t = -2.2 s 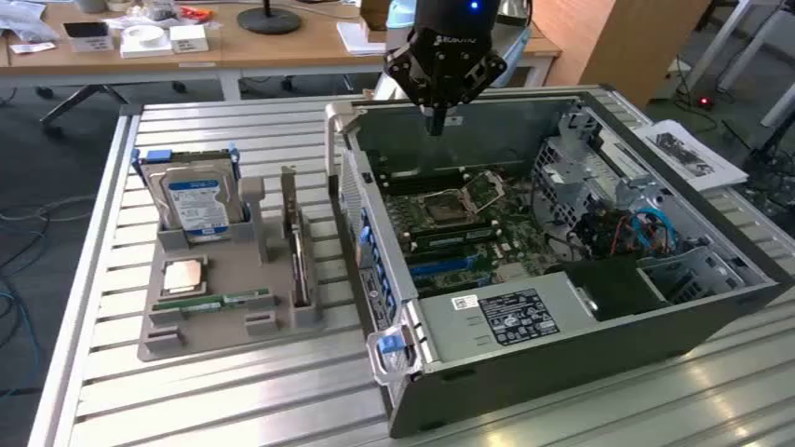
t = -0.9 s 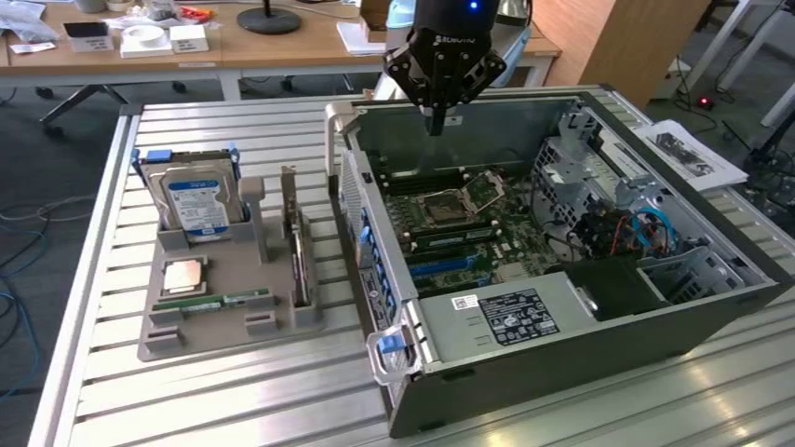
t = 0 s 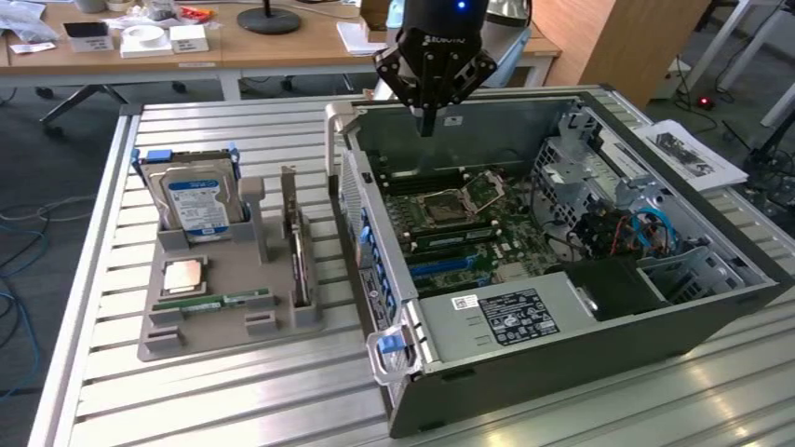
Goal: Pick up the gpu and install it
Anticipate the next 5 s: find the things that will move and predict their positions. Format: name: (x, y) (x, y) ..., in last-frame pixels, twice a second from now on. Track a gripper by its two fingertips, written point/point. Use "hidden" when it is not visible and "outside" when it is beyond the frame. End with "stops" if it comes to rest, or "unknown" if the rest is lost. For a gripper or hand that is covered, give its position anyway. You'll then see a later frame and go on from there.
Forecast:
gripper: (423, 132)/(422, 132) (418, 132)/(417, 132) (412, 133)/(412, 133) (404, 134)/(403, 134) (394, 134)/(393, 134) (386, 135)/(385, 135) (374, 136)/(373, 136) (361, 138)/(360, 138) (348, 139)/(348, 139) (336, 140)/(336, 140) (326, 141)/(326, 141)

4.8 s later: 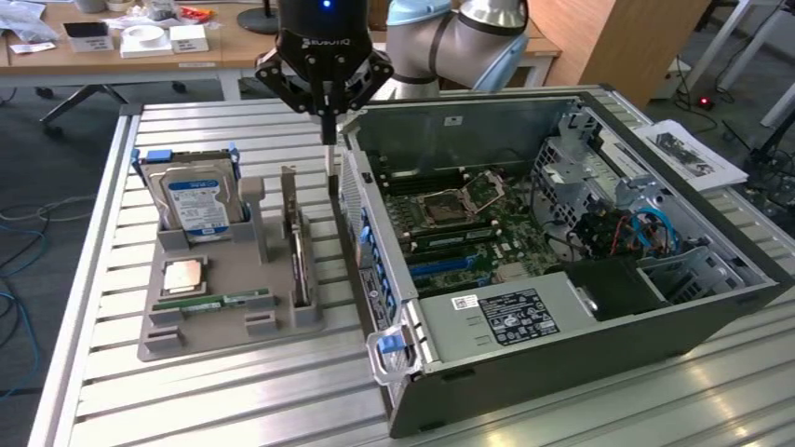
gripper: (330, 141)/(330, 141) (321, 141)/(320, 141) (314, 142)/(313, 142) (308, 143)/(307, 143) (302, 143)/(302, 143) (302, 143)/(302, 143) (300, 144)/(299, 144) (296, 144)/(295, 144) (292, 144)/(291, 144) (286, 145)/(286, 145) (285, 145)/(284, 145)

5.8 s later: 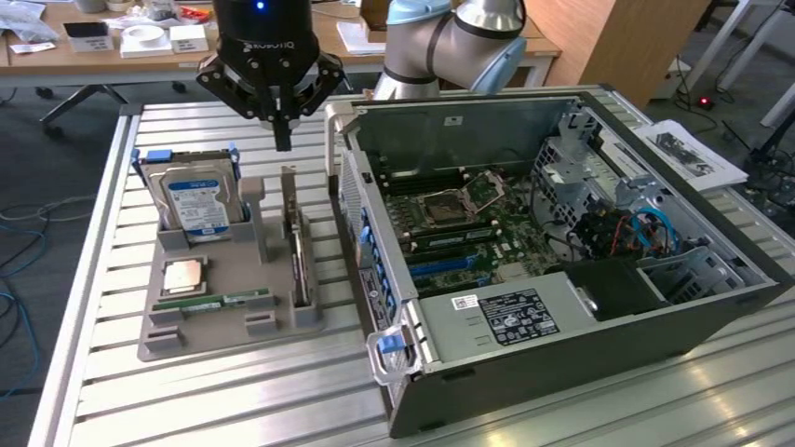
gripper: (285, 147)/(284, 147) (285, 149)/(285, 149) (285, 151)/(285, 151) (285, 152)/(284, 152) (284, 153)/(284, 153) (284, 155)/(283, 155) (281, 155)/(280, 155) (279, 155)/(278, 156) (279, 155)/(278, 156) (279, 155)/(278, 156) (287, 155)/(271, 156)

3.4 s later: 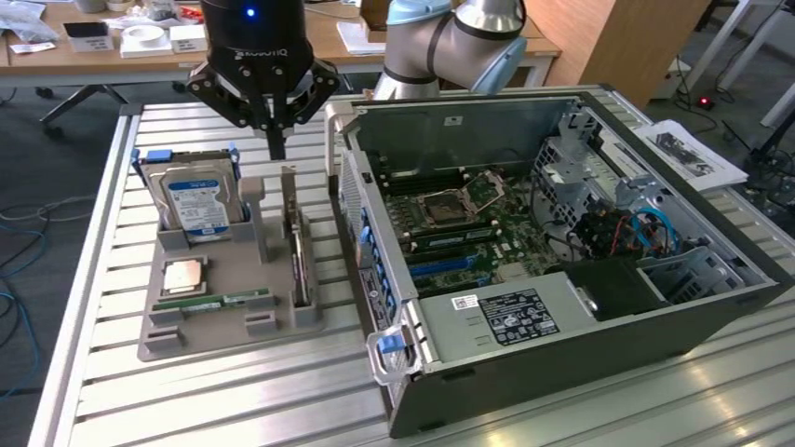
gripper: (279, 155)/(279, 156) (279, 155)/(278, 156) (279, 155)/(278, 156) (283, 155)/(274, 156) (295, 154)/(262, 156) (300, 153)/(257, 155) (300, 153)/(257, 156) (300, 157)/(257, 160) (301, 161)/(258, 164) stops

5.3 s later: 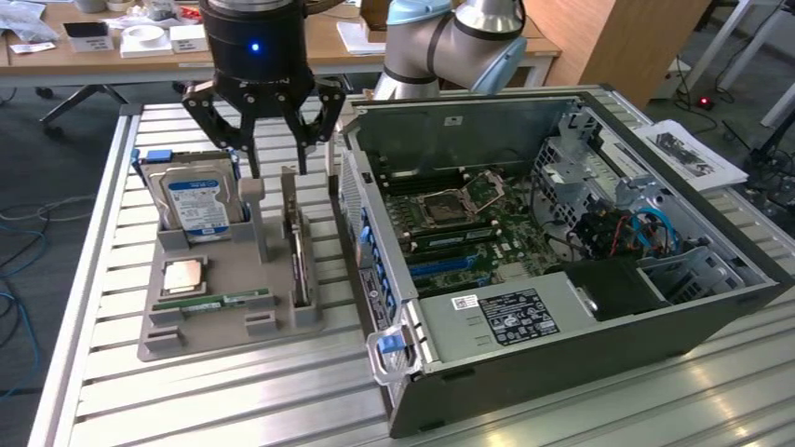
gripper: (302, 170)/(260, 173) (302, 176)/(261, 179) (302, 180)/(262, 183) (303, 184)/(263, 187) (303, 188)/(263, 191) (303, 191)/(264, 194) (304, 195)/(265, 198) (304, 199)/(265, 203) stops

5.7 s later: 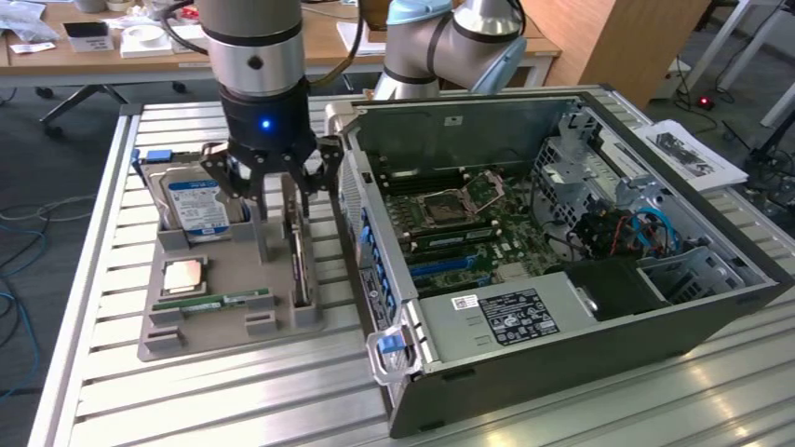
gripper: (305, 212)/(268, 215) (306, 217)/(269, 220) (306, 221)/(269, 224) (306, 224)/(270, 228) (306, 228)/(271, 232) (306, 228)/(271, 232) (308, 228)/(272, 232) (310, 228)/(275, 231) stops

